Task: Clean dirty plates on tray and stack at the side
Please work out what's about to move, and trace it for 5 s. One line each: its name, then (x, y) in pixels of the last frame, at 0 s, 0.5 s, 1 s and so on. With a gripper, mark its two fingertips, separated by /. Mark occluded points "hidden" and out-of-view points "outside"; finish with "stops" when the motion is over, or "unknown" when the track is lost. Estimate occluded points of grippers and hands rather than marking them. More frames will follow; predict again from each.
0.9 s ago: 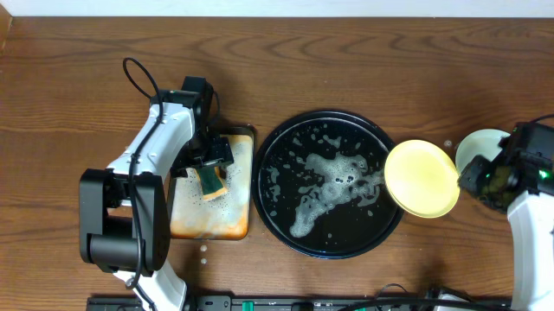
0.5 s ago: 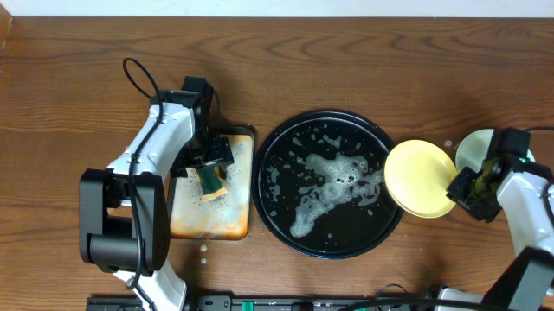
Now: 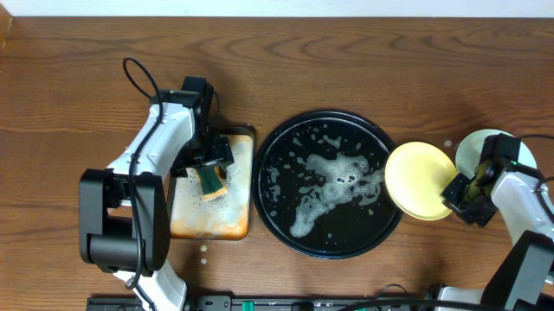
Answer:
yellow plate: (422, 181) (422, 176) (444, 169) (481, 170) (496, 168) (497, 164) stops
robot's right gripper: (449, 206)/(458, 213) (449, 205)/(449, 205) (481, 182)/(481, 182) (522, 199)/(522, 199) (524, 179)/(533, 196) (430, 152)/(454, 160) (407, 178)/(437, 188) (411, 182)/(458, 178) (417, 195)/(466, 196) (405, 177)/(451, 178) (406, 176)/(451, 177)

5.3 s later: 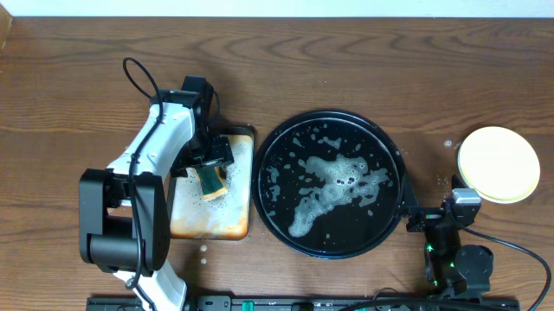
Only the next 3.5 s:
robot's left gripper: (190, 172)/(224, 163) (196, 152)/(232, 149) (146, 135)/(188, 122) (119, 185)/(160, 168) (129, 189)/(167, 174) stops

